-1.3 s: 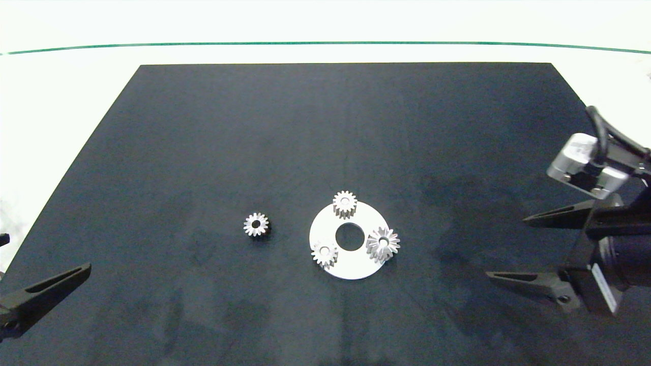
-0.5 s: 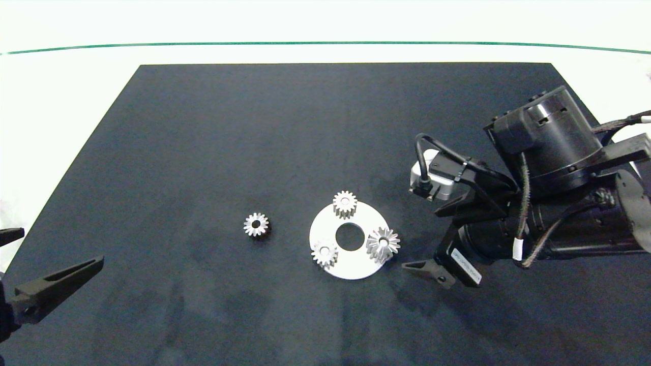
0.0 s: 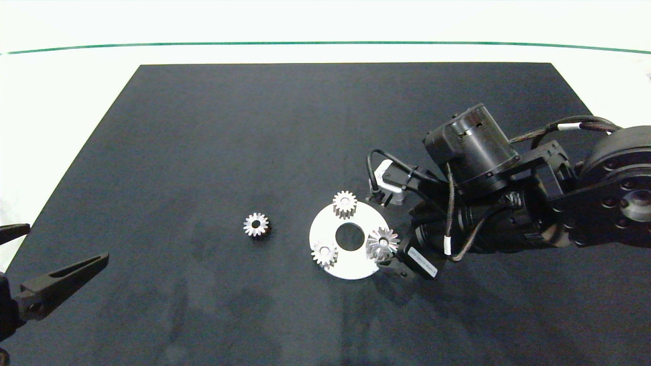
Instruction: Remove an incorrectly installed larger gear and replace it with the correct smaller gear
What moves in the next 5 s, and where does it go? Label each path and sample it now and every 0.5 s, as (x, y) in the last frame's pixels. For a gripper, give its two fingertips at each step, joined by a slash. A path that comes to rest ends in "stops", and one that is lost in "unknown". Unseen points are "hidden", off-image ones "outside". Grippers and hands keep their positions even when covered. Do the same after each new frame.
larger metal gear: (382, 245) (382, 245) (382, 245) (382, 245) (382, 245) (382, 245) (382, 246) (382, 245) (385, 244) (386, 233) (404, 208)
robot's left gripper: (26, 230)/(105, 257) (27, 231)/(105, 257) (27, 232)/(106, 258) (27, 233)/(105, 259) (26, 233)/(105, 260) (27, 235)/(105, 261) (28, 237)/(106, 263) (29, 239)/(107, 265) (31, 241)/(108, 268) (32, 242)/(109, 269) (38, 242)/(113, 269)
robot's right gripper: (384, 257)/(415, 208) (368, 258)/(398, 211) (366, 259)/(393, 215) (365, 253)/(389, 218) (367, 251)/(386, 223) (369, 248)/(383, 228) (372, 248)/(382, 233) (371, 249)/(382, 235) (374, 246)/(384, 233) (376, 237)/(387, 222) (413, 218)/(425, 205)

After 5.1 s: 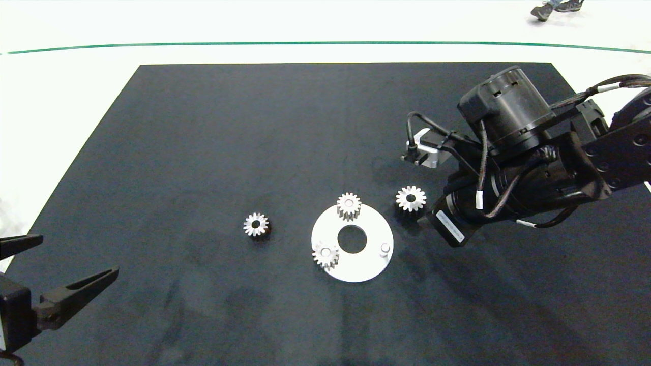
robot's left gripper: (39, 241)/(114, 270) (40, 242)/(115, 271) (55, 245)/(126, 274) (133, 225)/(190, 258) (173, 218)/(223, 248) (184, 217)/(232, 246) (215, 216)/(261, 247) (229, 212)/(272, 241) (232, 211)/(276, 240) (236, 213)/(275, 238) (241, 216)/(272, 236)
robot's right gripper: (422, 217)/(434, 205) (430, 218)/(442, 206) (461, 212)/(476, 201) (539, 217)/(558, 207) (545, 233)/(607, 203) (556, 232)/(620, 203) (561, 235)/(624, 205) stops

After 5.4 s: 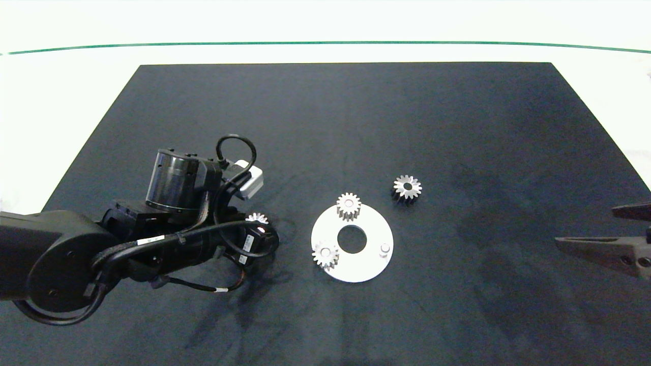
smaller metal gear: (256, 226) (256, 226) (256, 226) (256, 226) (253, 227) (259, 229) (306, 238) (351, 246) (383, 248) (395, 247) (399, 252)
robot's left gripper: (244, 217)/(270, 234) (247, 221)/(266, 234) (250, 223)/(264, 232) (253, 225)/(261, 231) (247, 227)/(255, 233) (251, 225)/(261, 234) (292, 219)/(303, 228) (350, 244)/(361, 254) (379, 242)/(390, 252) (389, 242)/(399, 252) (391, 245)/(401, 255)
robot's right gripper: (561, 236)/(623, 206) (561, 236)/(623, 206) (561, 238)/(623, 208) (561, 239)/(623, 209) (567, 241)/(629, 211) (610, 261)/outside outside outside outside outside outside

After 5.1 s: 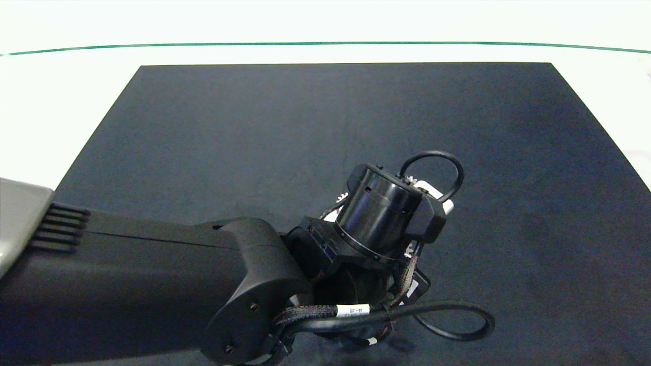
robot's left gripper: (391, 245)/(400, 255) (380, 237)/(389, 245) (378, 245)/(387, 254) (378, 244)/(387, 253) (383, 243)/(392, 252) (367, 229)/(413, 277) (368, 232)/(413, 280) (350, 217)/(401, 267) (338, 197)/(391, 243) (344, 203)/(394, 250) (351, 206)/(401, 251)

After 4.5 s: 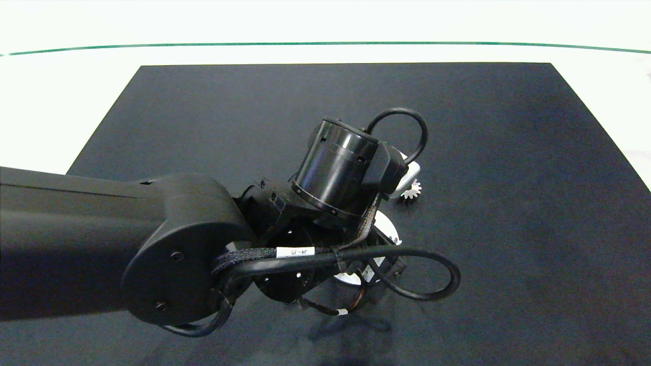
robot's left gripper: (344, 203)/(395, 250) (352, 206)/(401, 252) (357, 207)/(406, 253) (356, 203)/(404, 248) (358, 198)/(407, 243) (356, 197)/(404, 242) (357, 201)/(404, 247) (364, 208)/(412, 254) (363, 198)/(414, 247) (341, 194)/(391, 241) (339, 198)/(387, 242)

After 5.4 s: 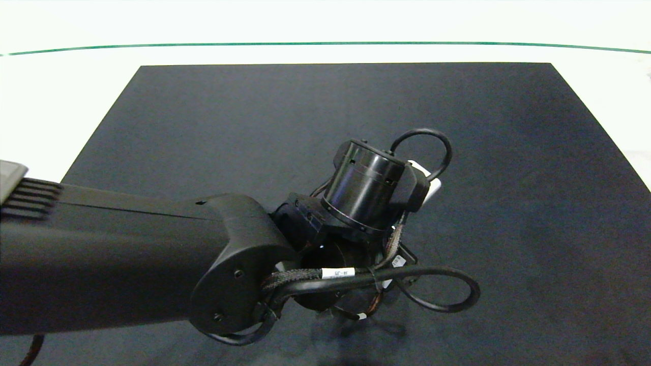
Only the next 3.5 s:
robot's left gripper: (359, 208)/(407, 255) (377, 208)/(427, 256) (351, 196)/(399, 243) (343, 203)/(388, 248) (360, 205)/(405, 251) (356, 199)/(400, 244) (345, 199)/(389, 244) (341, 198)/(386, 244)

